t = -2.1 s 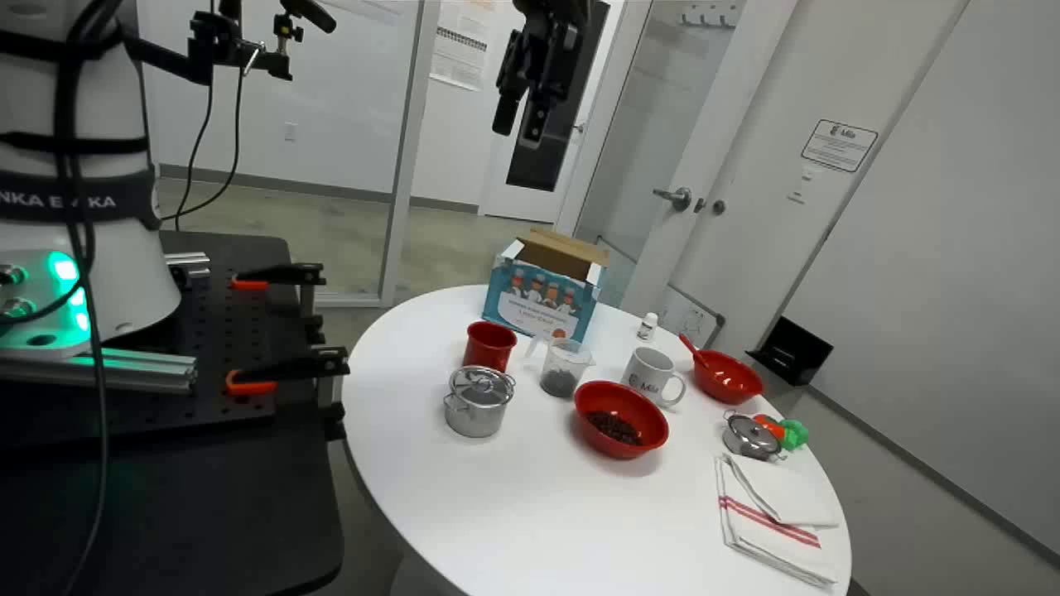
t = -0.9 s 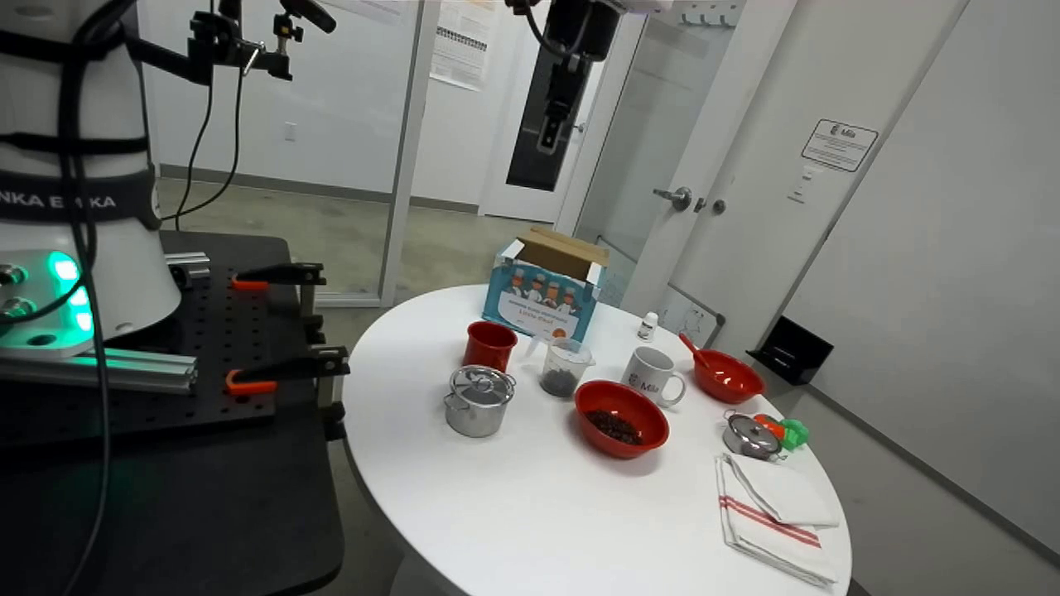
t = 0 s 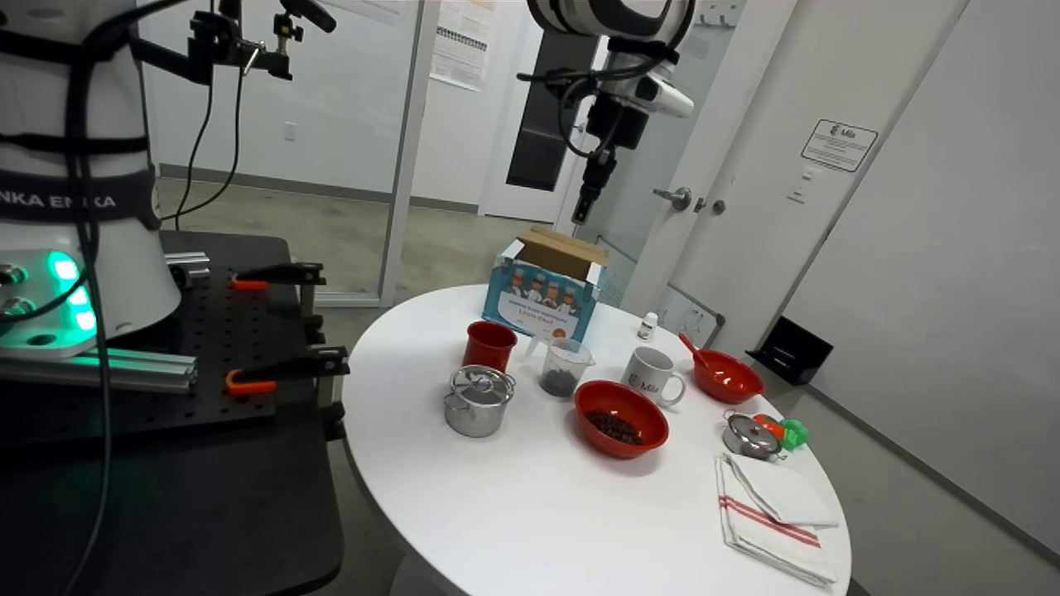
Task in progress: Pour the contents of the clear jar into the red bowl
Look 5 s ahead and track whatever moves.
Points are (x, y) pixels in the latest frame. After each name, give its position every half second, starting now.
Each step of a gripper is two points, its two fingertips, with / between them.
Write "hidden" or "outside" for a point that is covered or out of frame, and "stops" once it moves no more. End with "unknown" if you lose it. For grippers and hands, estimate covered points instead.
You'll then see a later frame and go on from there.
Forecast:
clear plastic measuring cup: (563, 368) (563, 368) (563, 368) (563, 368) (563, 368) (563, 368) (563, 368) (563, 368) (565, 368) (570, 366) (568, 337)
gripper: (580, 225)/(583, 216) (555, 249)/(560, 240) (562, 286)/(566, 276) (561, 305)/(565, 293) (552, 318)/(564, 309) (543, 325)/(558, 318) (537, 333)/(553, 326) (532, 340)/(545, 335) (536, 340)/(541, 338) (542, 339)/(547, 337) (552, 299)/(556, 297)

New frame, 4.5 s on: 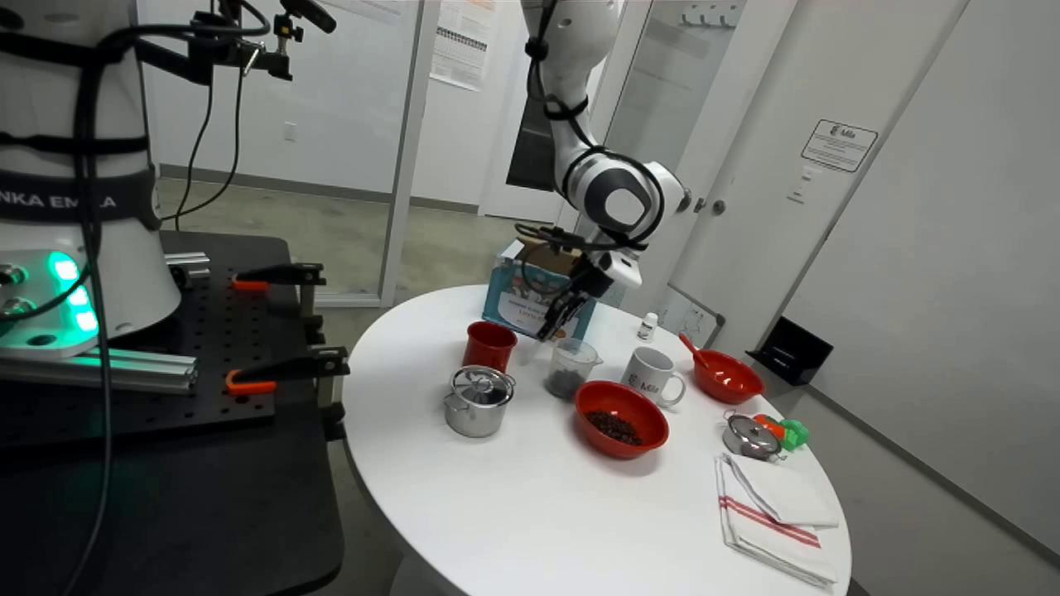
clear plastic measuring cup: (570, 368) (569, 339) (567, 310) (568, 289) (575, 299) (584, 309) (612, 332) (622, 324) (629, 314) (628, 302) (629, 297)
gripper: (541, 340)/(546, 338) (551, 303)/(556, 301) (554, 258)/(558, 257) (548, 251)/(555, 249) (555, 262)/(563, 260) (564, 272)/(572, 271) (596, 296)/(604, 295) (616, 283)/(625, 283) (633, 276)/(643, 278) (635, 266)/(646, 268) (645, 262)/(656, 264)

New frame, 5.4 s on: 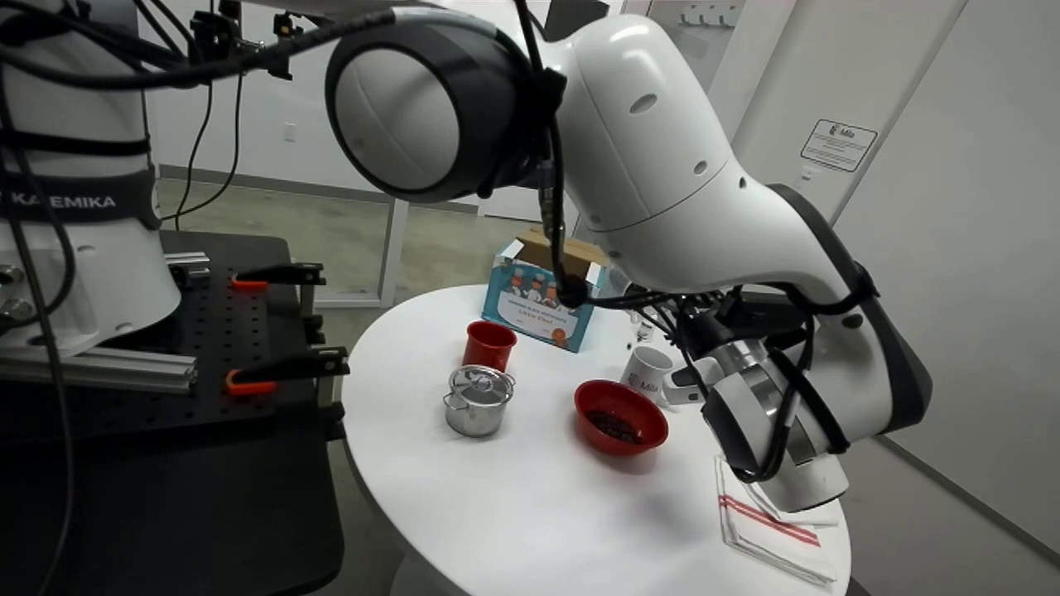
gripper: (649, 257)/(661, 258) (666, 240)/(679, 242) (672, 233)/(685, 235) (672, 236)/(685, 238) (678, 236)/(691, 238) (683, 234)/(696, 237) (683, 239)/(696, 242) (689, 236)/(702, 239) (693, 231)/(707, 234) (671, 245)/(684, 248) (646, 224)/(656, 227)

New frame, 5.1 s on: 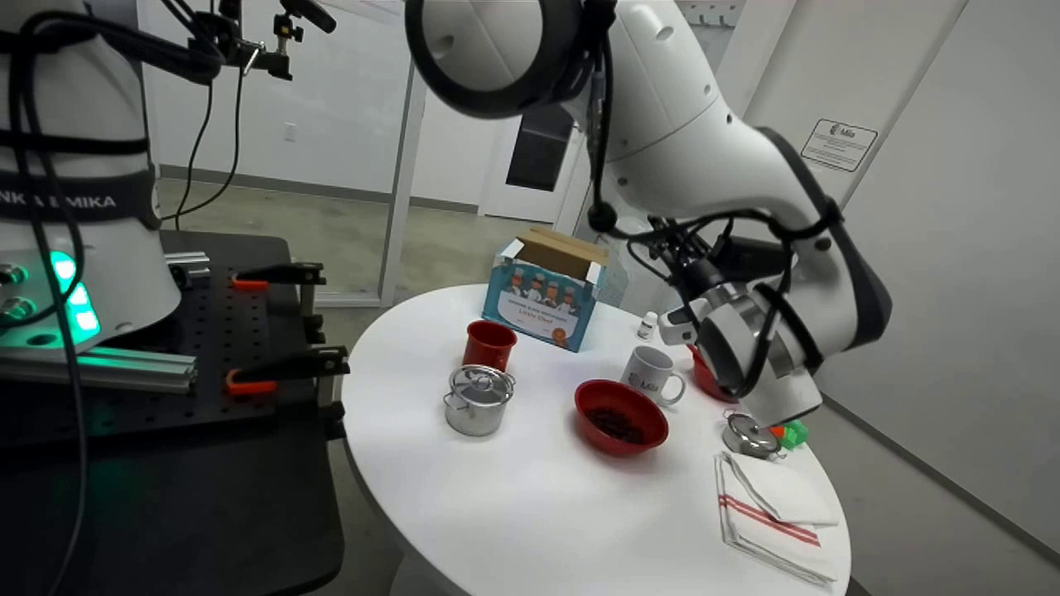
clear plastic measuring cup: (633, 278) (652, 261) (671, 243) (689, 322) (708, 400) (706, 449) (664, 442) (628, 440) (599, 446) (575, 459) (564, 466)
gripper: (646, 217)/(657, 220) (656, 187)/(665, 188) (666, 210)/(676, 212) (692, 252)/(703, 255) (696, 344)/(710, 346) (673, 425)/(689, 430) (638, 404)/(653, 411) (615, 389)/(629, 397) (594, 391)/(607, 399) (572, 412)/(585, 420) (564, 404)/(599, 426)

